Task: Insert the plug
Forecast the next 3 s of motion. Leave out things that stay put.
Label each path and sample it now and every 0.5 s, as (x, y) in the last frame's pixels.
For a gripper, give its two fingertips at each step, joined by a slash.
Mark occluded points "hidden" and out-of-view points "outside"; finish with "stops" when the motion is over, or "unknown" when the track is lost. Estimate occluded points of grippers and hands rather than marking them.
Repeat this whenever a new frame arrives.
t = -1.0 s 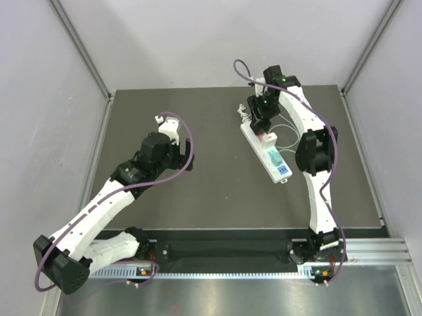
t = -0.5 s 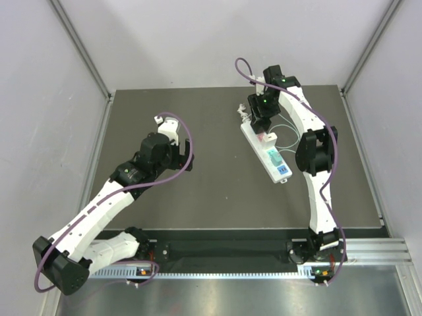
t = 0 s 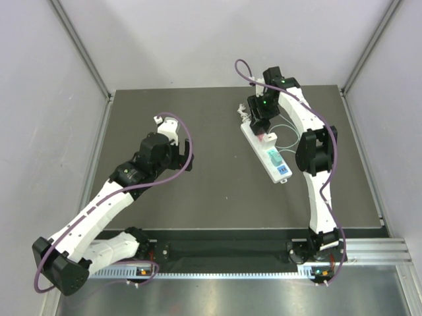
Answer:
robot's left gripper: (169, 151)/(192, 156) (169, 151)/(192, 156) (169, 152)/(192, 156) (169, 152)/(192, 156) (168, 151)/(191, 156) (166, 150)/(190, 154) (180, 148)/(200, 154)
robot's right gripper: (254, 124)/(264, 121) (253, 126)/(263, 122) (251, 127)/(262, 123) (251, 127)/(262, 123) (249, 129)/(265, 123) (253, 124)/(273, 120) (270, 151)/(291, 149)

